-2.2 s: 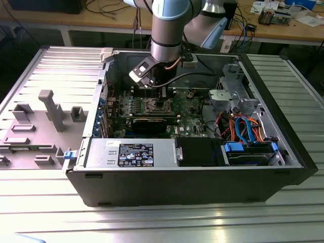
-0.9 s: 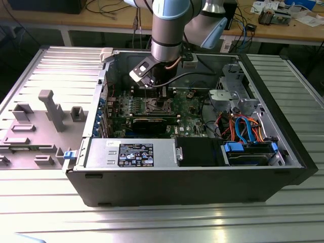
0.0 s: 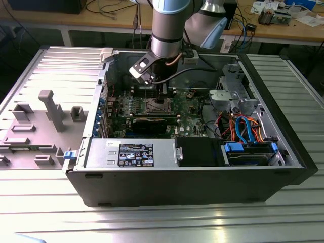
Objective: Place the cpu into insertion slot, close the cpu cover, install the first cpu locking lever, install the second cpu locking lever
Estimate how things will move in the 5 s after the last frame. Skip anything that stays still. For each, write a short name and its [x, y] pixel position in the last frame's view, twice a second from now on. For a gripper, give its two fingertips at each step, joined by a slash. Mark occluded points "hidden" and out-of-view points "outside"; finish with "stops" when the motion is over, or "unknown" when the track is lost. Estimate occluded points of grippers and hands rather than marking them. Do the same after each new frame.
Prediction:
gripper: [160, 103]/[160, 103] [160, 102]/[160, 102] [160, 102]/[160, 102] [160, 102]/[160, 101] [160, 102]/[160, 101] [160, 102]/[160, 101] [160, 101]/[160, 101] [160, 99]/[160, 99] [160, 95]/[160, 95] [161, 92]/[161, 92] [161, 87]/[161, 87]

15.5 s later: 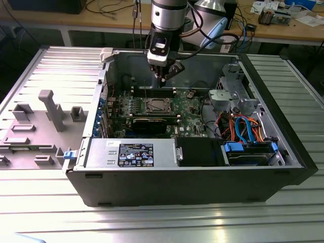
gripper: [161, 87]/[160, 86] [158, 87]/[158, 86] [157, 87]/[157, 86] [157, 87]/[157, 87] [156, 86]/[155, 86] stops

